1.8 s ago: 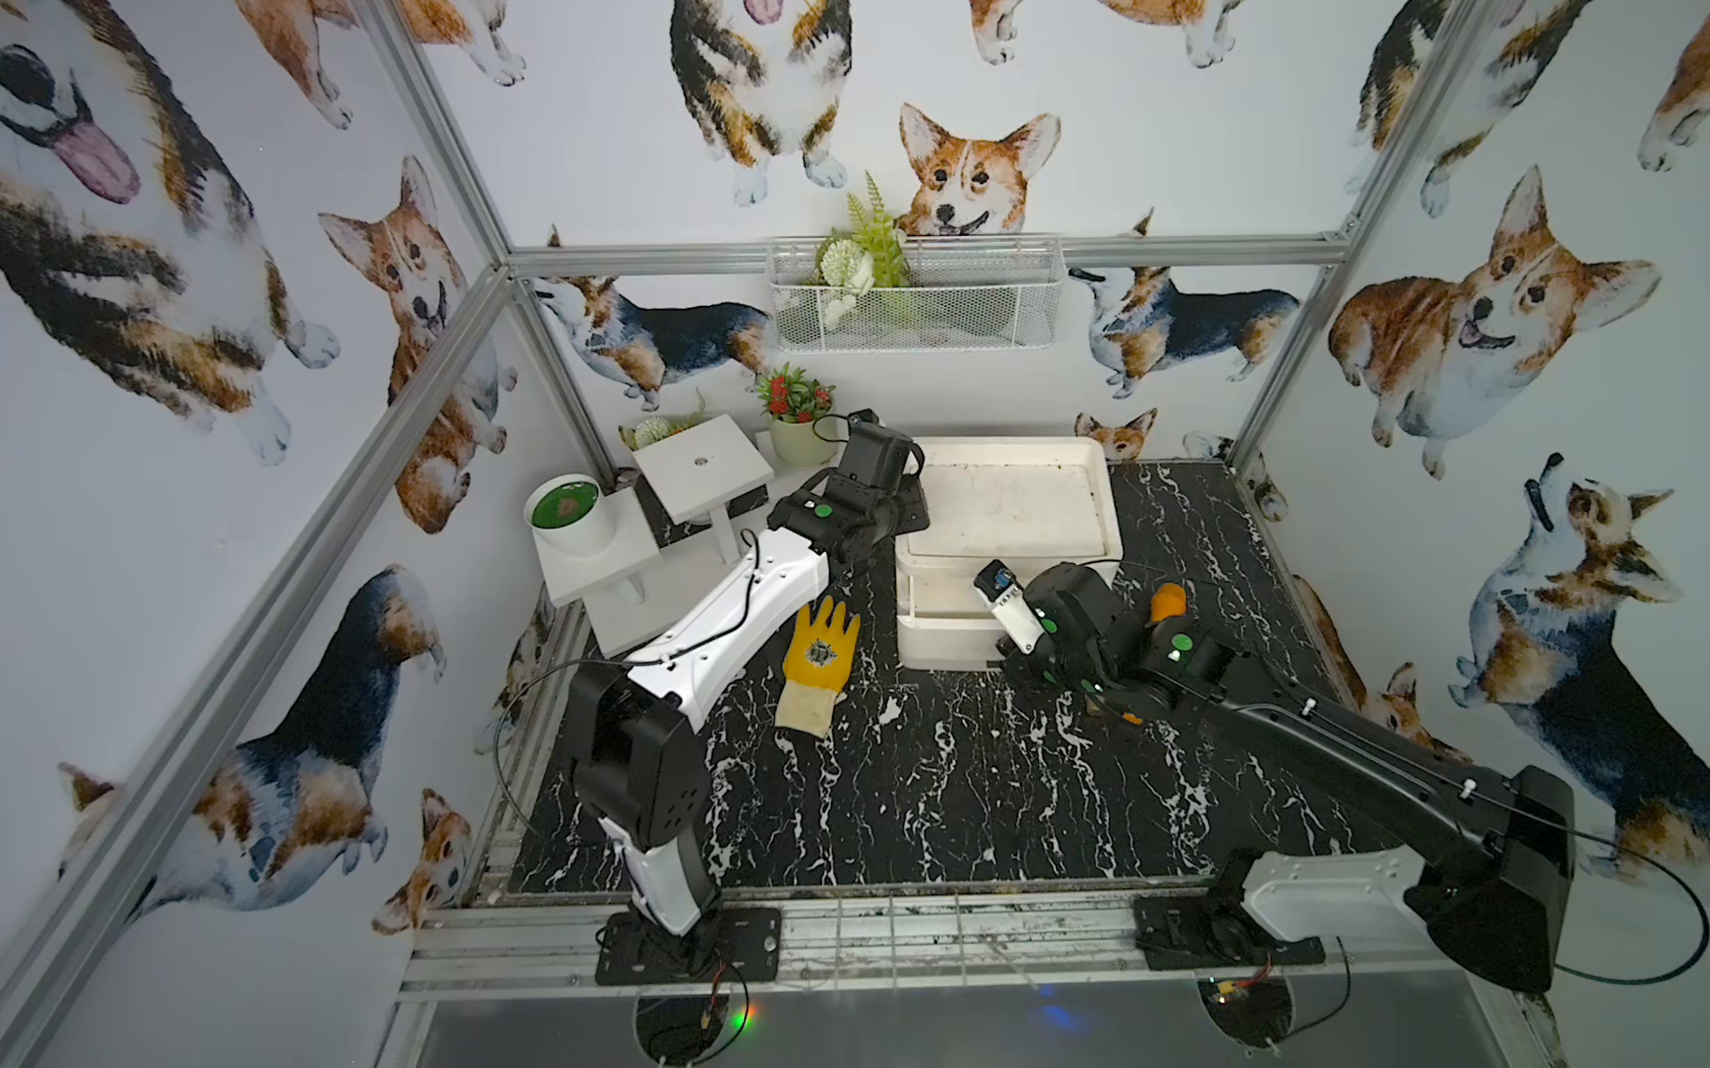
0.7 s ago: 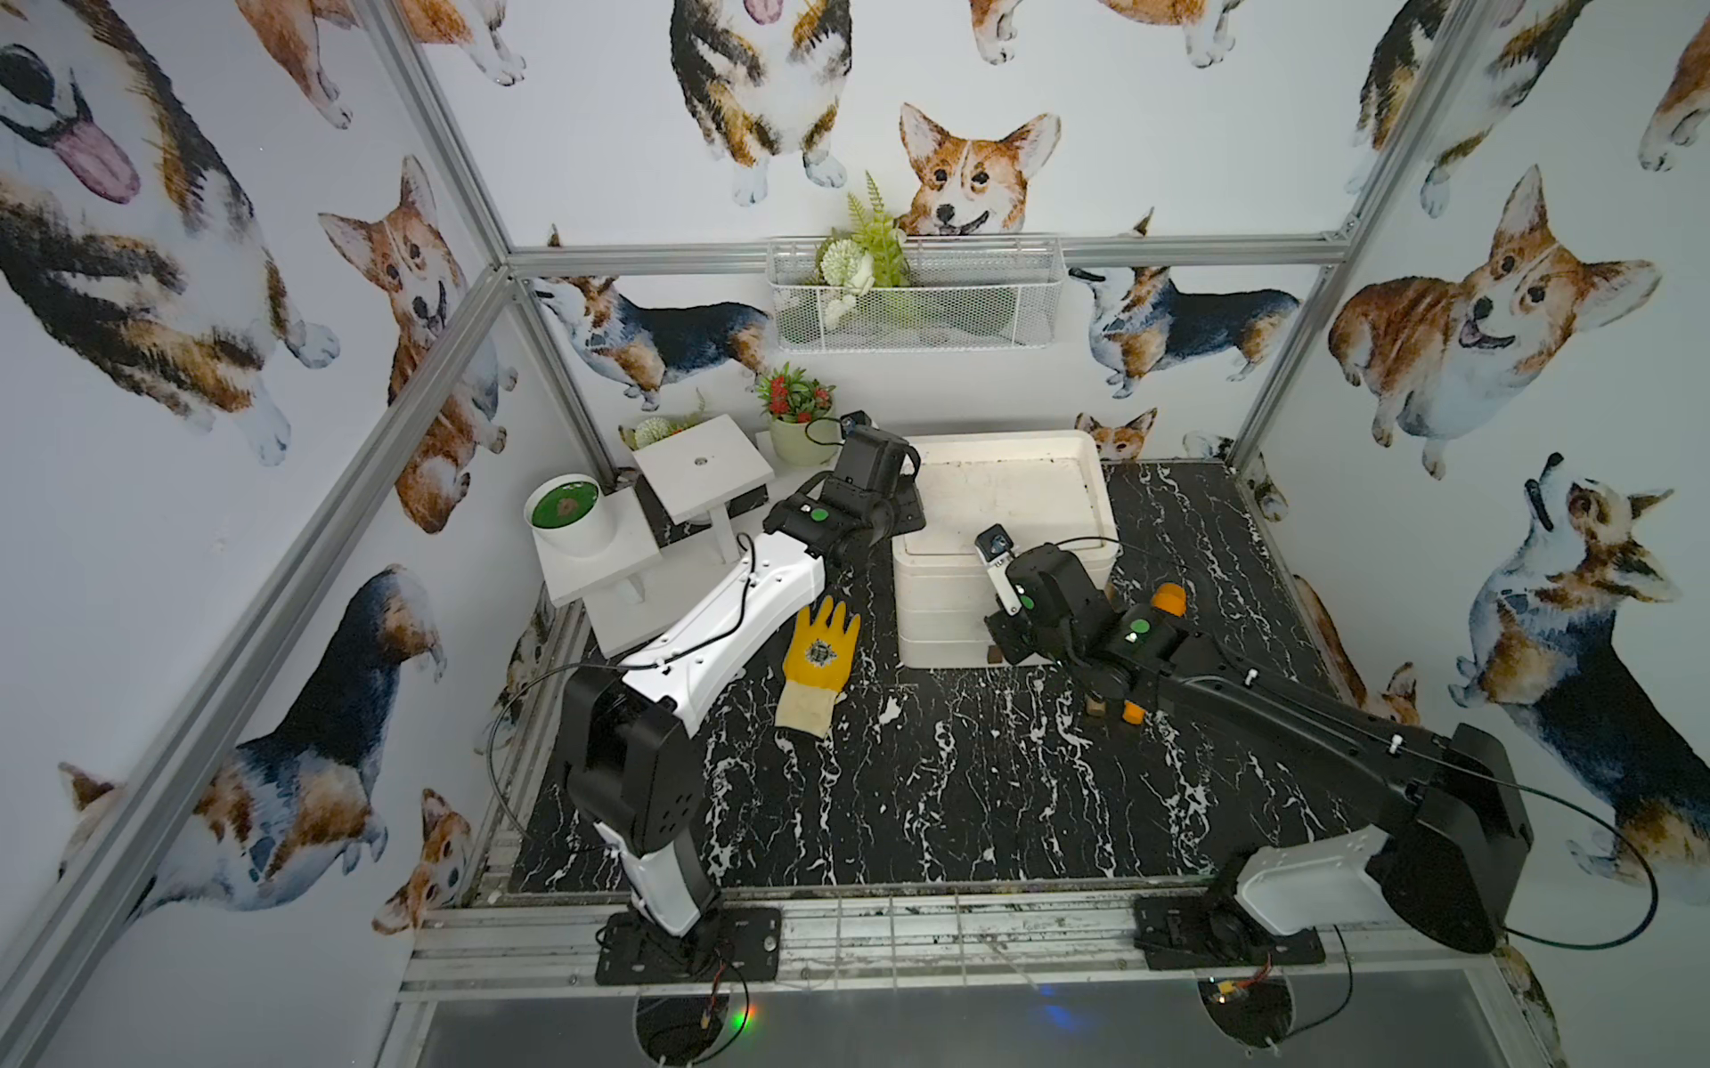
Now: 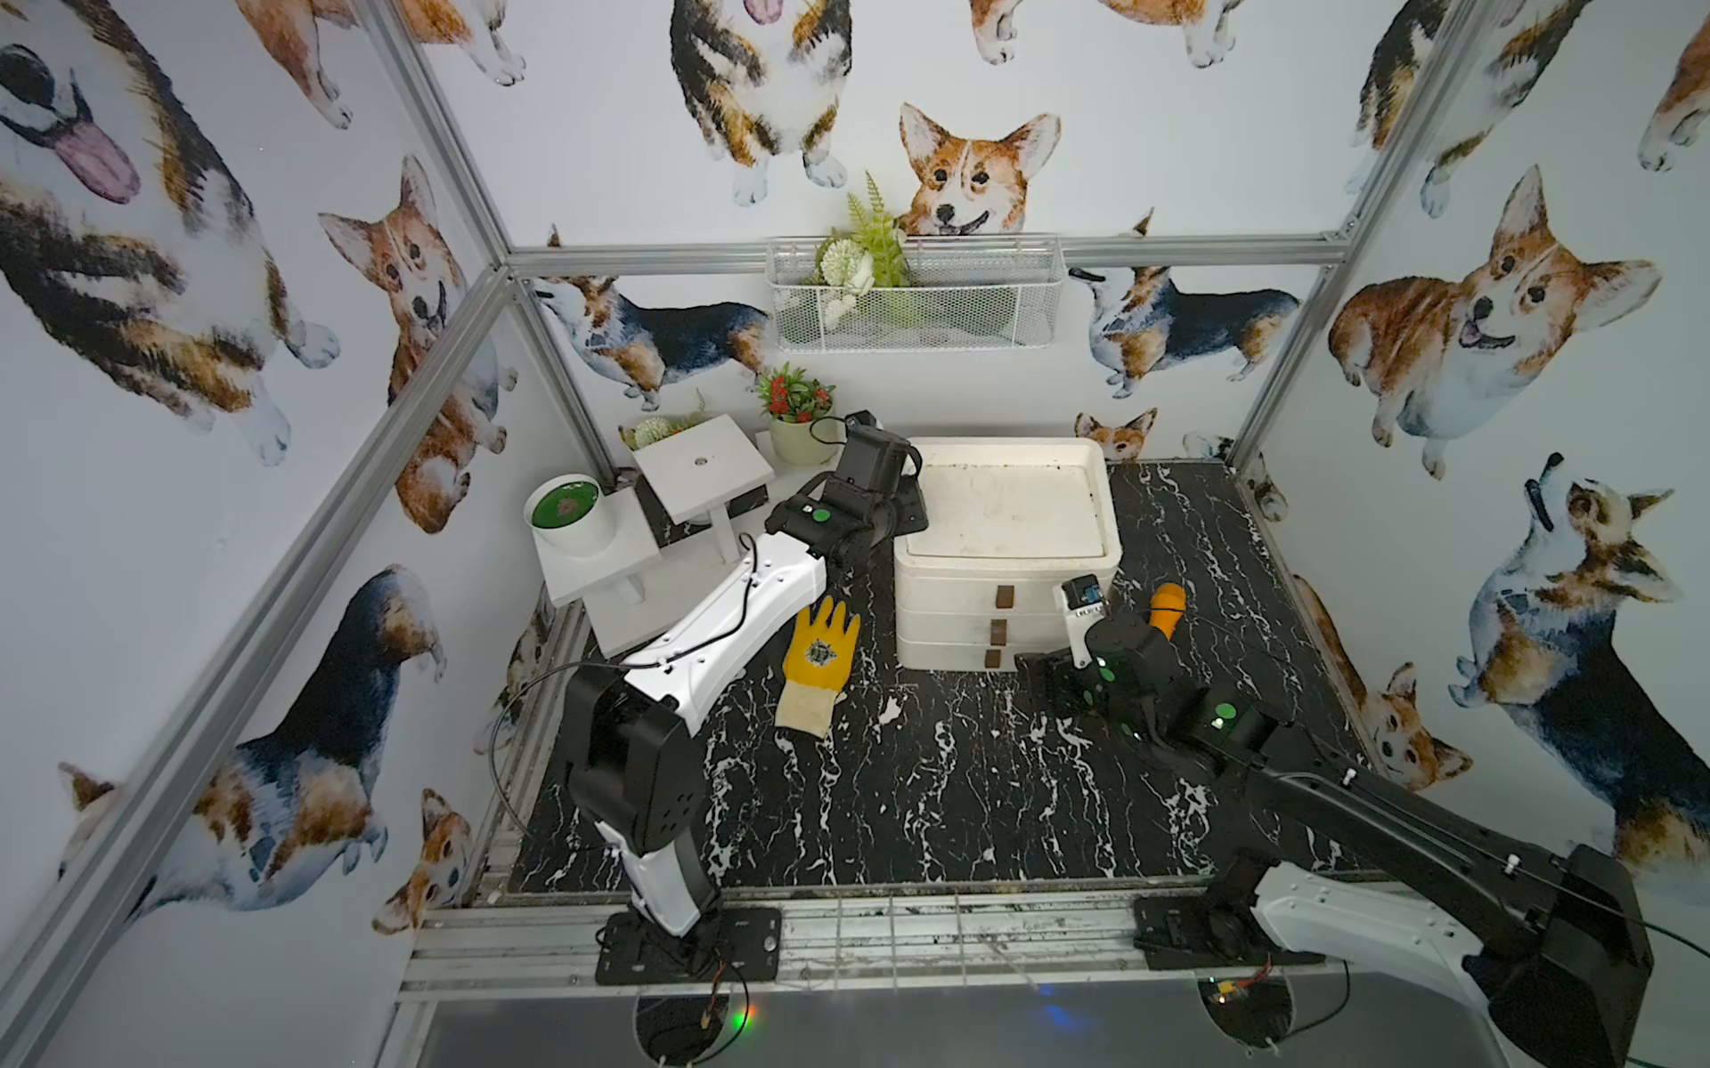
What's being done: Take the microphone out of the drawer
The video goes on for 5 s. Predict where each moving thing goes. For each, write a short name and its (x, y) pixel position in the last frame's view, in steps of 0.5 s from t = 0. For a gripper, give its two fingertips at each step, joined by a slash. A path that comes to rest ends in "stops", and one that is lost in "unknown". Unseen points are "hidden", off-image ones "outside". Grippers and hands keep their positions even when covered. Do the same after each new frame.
white middle drawer with brown tab: (999, 579) (999, 579) (1001, 572) (1002, 567) (1002, 575) (1002, 595) (1001, 620) (998, 643) stops
robot's right gripper: (1016, 660)/(1072, 643) (990, 651)/(1041, 647) (989, 635)/(1021, 640) (996, 621)/(1022, 627) (1000, 620)/(1003, 620) (1007, 648)/(1010, 648) (998, 674)/(1000, 674) (996, 708)/(998, 708) (988, 723)/(1002, 722) (987, 702)/(1017, 695) (978, 671)/(1007, 647)

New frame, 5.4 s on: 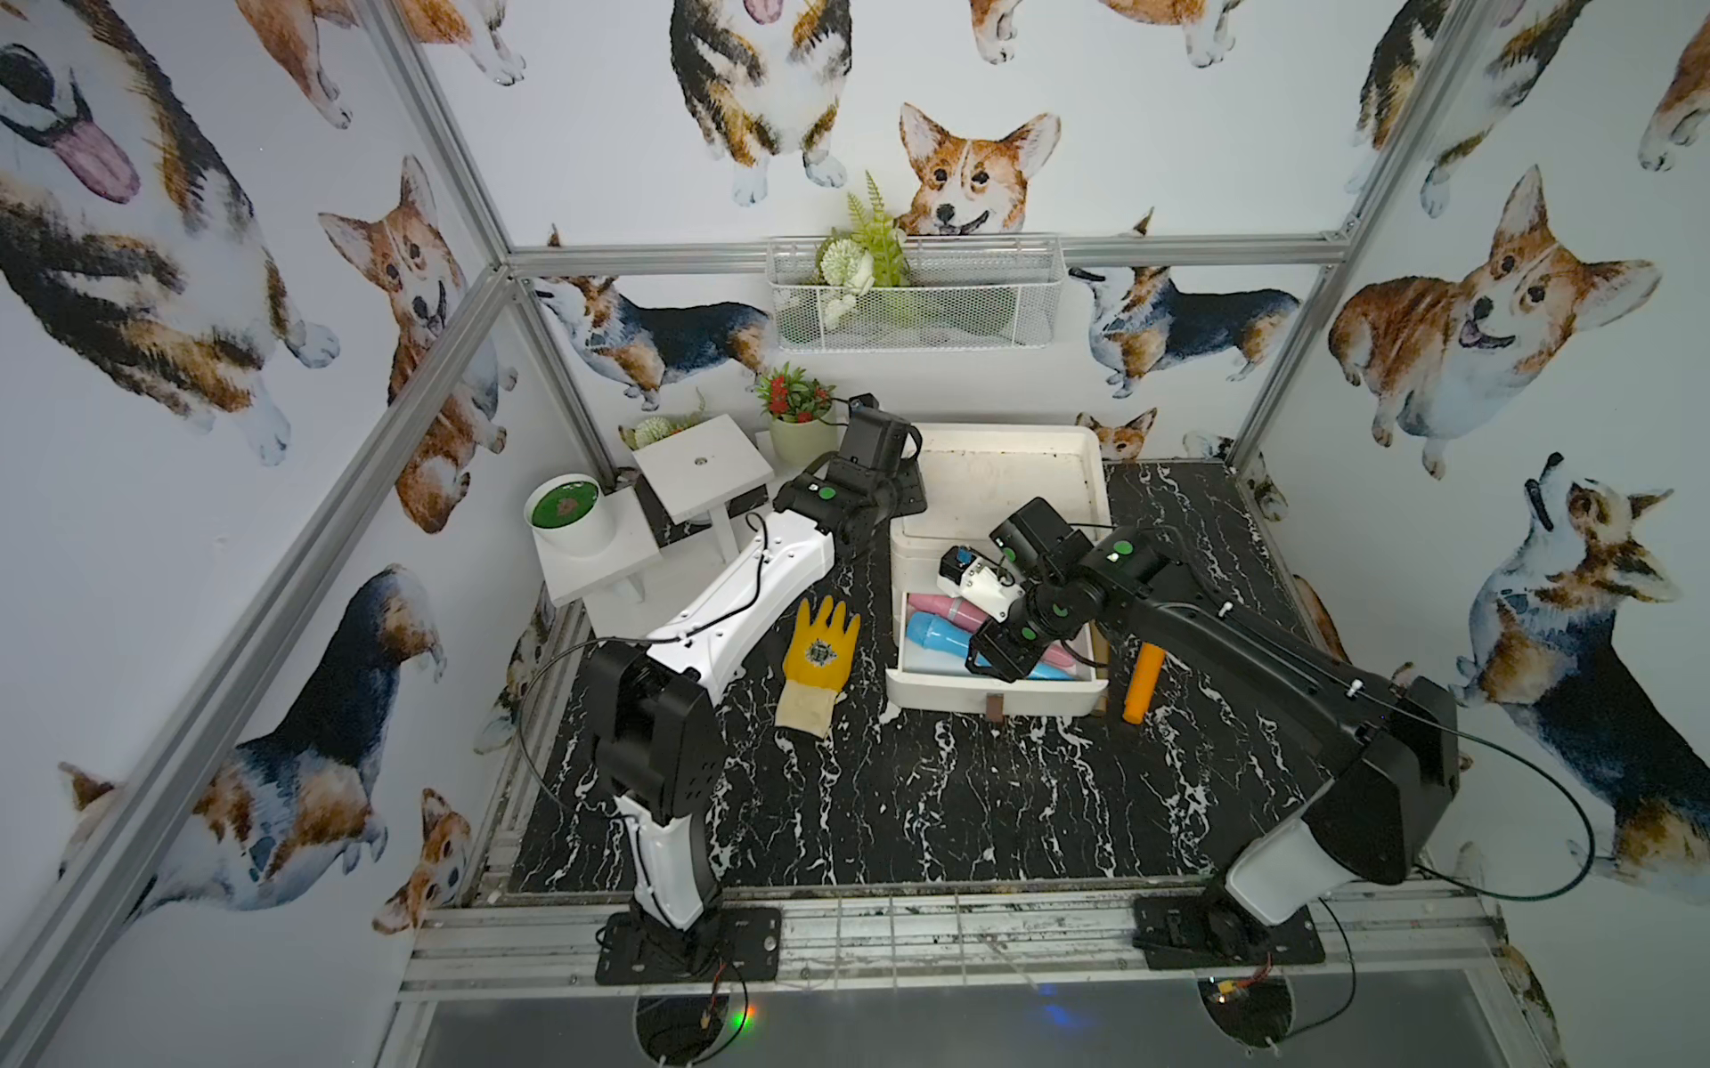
blue microphone: (989, 649) (986, 649) (986, 649) (983, 649) (984, 647) (986, 638) (1002, 605) (1070, 608) (1153, 620) (1218, 635) (1211, 657)
robot's right gripper: (969, 669)/(990, 643) (958, 668)/(976, 640) (960, 665)/(975, 635) (958, 662)/(966, 642) (958, 657)/(966, 635) (958, 642)/(968, 619) (962, 612)/(976, 589) (1054, 540)/(1077, 525) (1189, 541)/(1218, 544) (1207, 608)/(1233, 617) (1198, 635)/(1220, 646)

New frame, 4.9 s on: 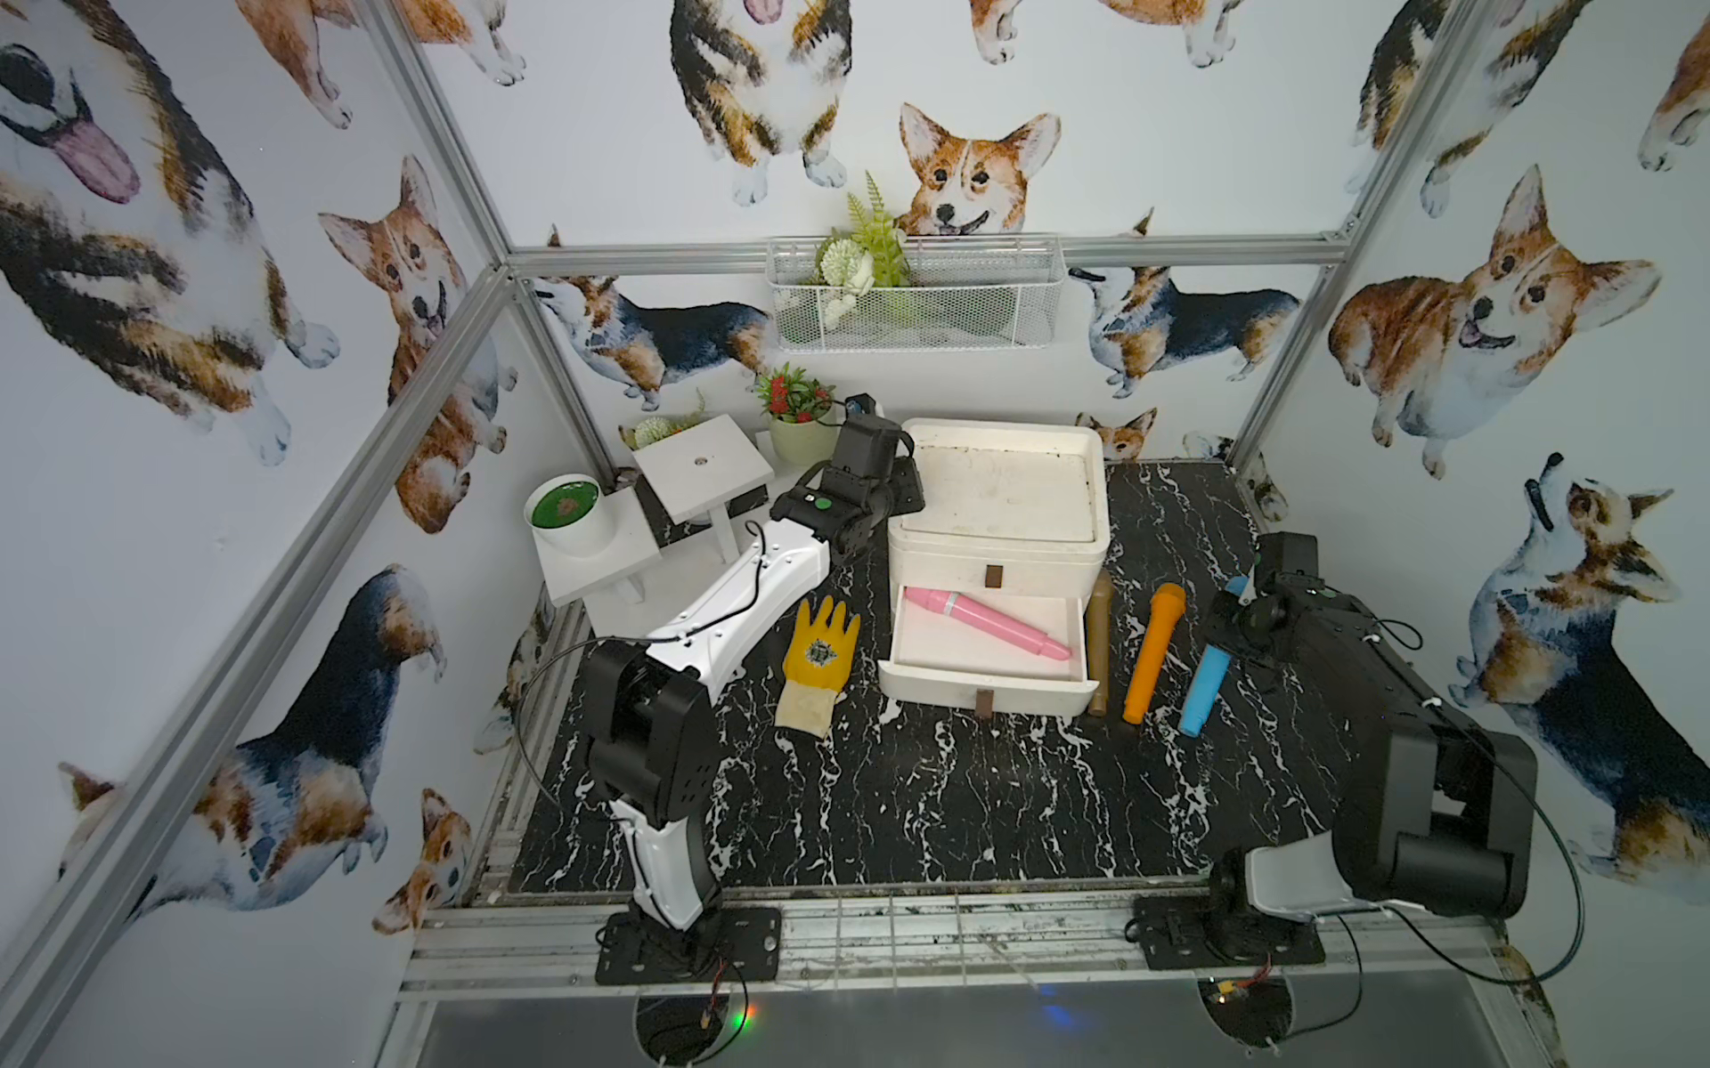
blue microphone: (1218, 654) (1192, 665) (1174, 670) stops
robot's right gripper: (1208, 630)/(1231, 641) (1180, 638)/(1201, 650) (1168, 640)/(1195, 657) (1168, 638)/(1196, 656) (1178, 617)/(1206, 634) (1165, 590)/(1191, 603) (1107, 608)/(1130, 608) (1028, 640)/(1052, 624) (1002, 647)/(1024, 623) stops

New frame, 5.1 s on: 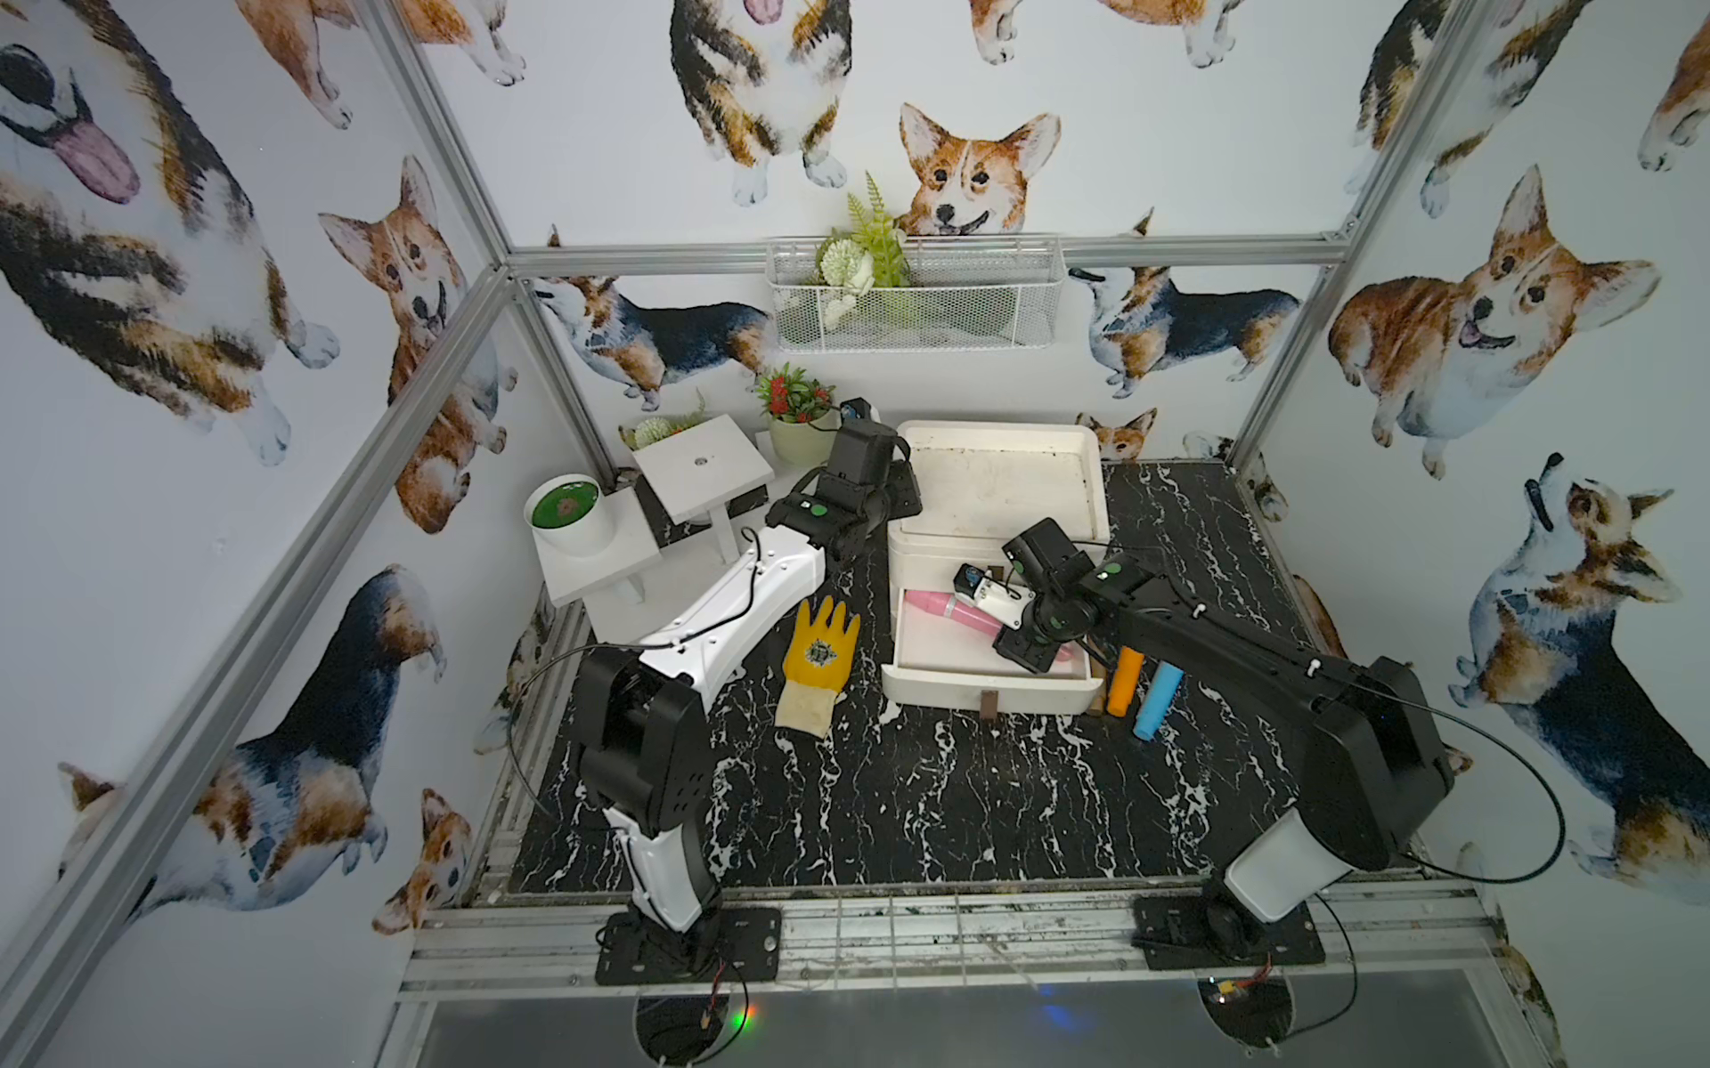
pink microphone: (989, 625) (991, 630) (992, 634) (994, 635) (996, 629) (1034, 587) (1118, 543) (1222, 554) (1252, 617) (1239, 647) (1222, 657)
robot's right gripper: (1000, 654)/(1017, 623) (997, 664)/(1011, 634) (1003, 660)/(1012, 640) (1011, 660)/(1020, 639) (1015, 653)/(1024, 631) (1033, 626)/(1048, 605) (1113, 578)/(1137, 565) (1210, 581)/(1238, 584) (1227, 637)/(1251, 648) (1216, 661)/(1236, 676) (1199, 672)/(1217, 686)

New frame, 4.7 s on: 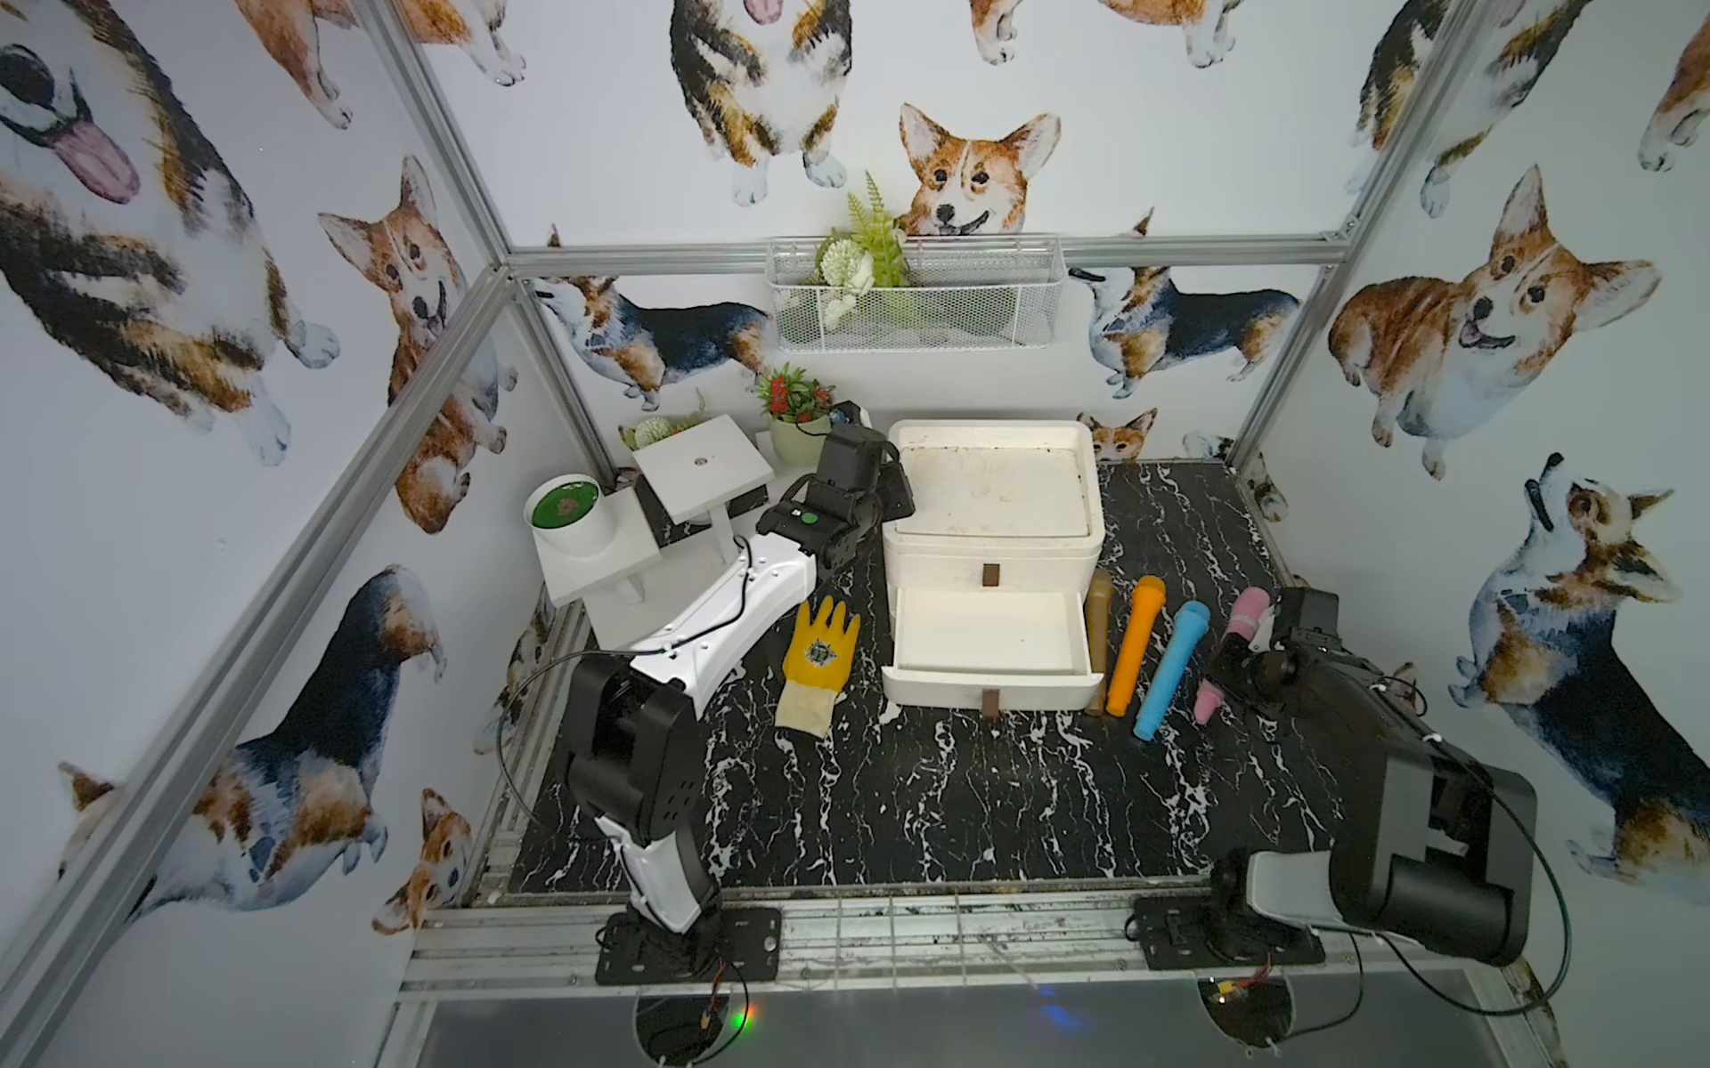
robot's right gripper: (1205, 666)/(1225, 681) (1196, 672)/(1214, 686) (1187, 670)/(1208, 688) (1194, 648)/(1220, 670) (1214, 611)/(1242, 633) (1206, 554)/(1236, 566) (1116, 570)/(1142, 562) (1031, 650)/(1048, 633) (1001, 701)/(1002, 699) stops

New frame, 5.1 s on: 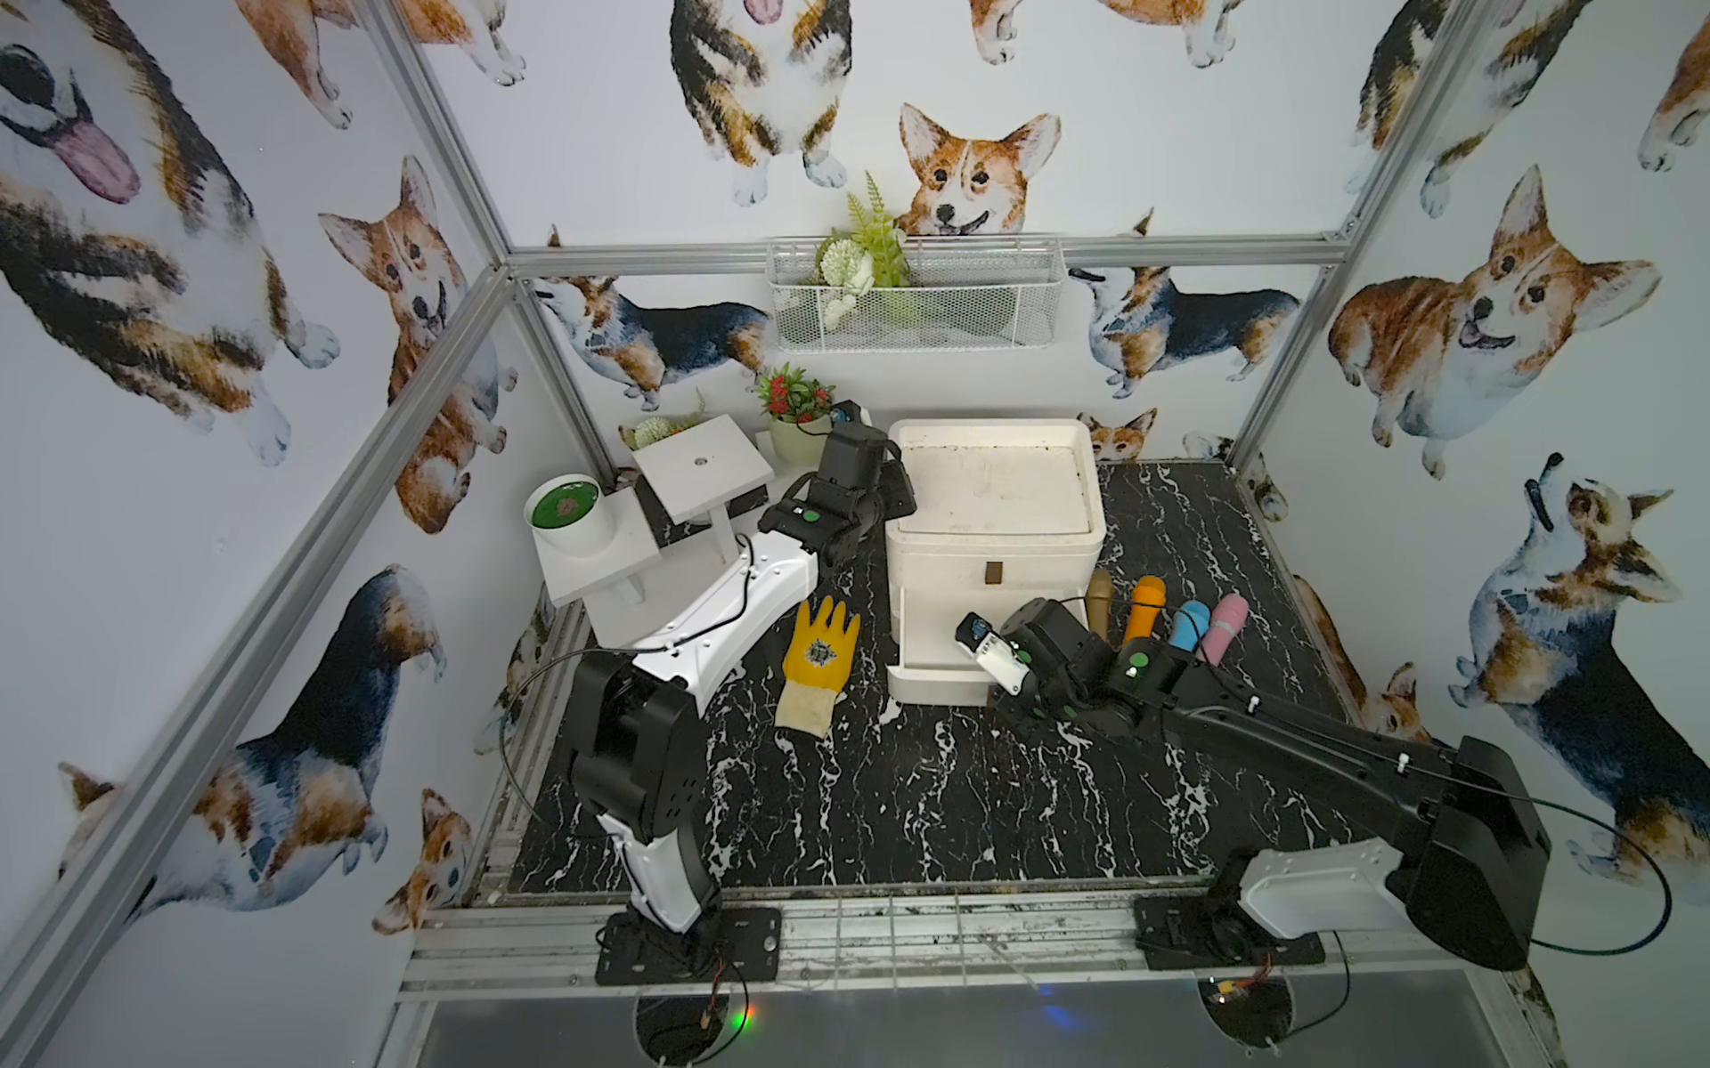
white middle drawer with brown tab: (994, 643) (997, 633) (991, 603) (989, 579) (989, 563) stops
robot's right gripper: (996, 695)/(998, 693) (1003, 688)/(1004, 686) (1002, 650)/(1004, 648) (992, 631)/(993, 629) (997, 606)/(998, 605) (1001, 631)/(1032, 621) (1000, 653)/(1033, 660) (980, 639)/(1004, 657) (976, 623)/(988, 642) (987, 637)/(988, 638) (982, 646)/(983, 647)

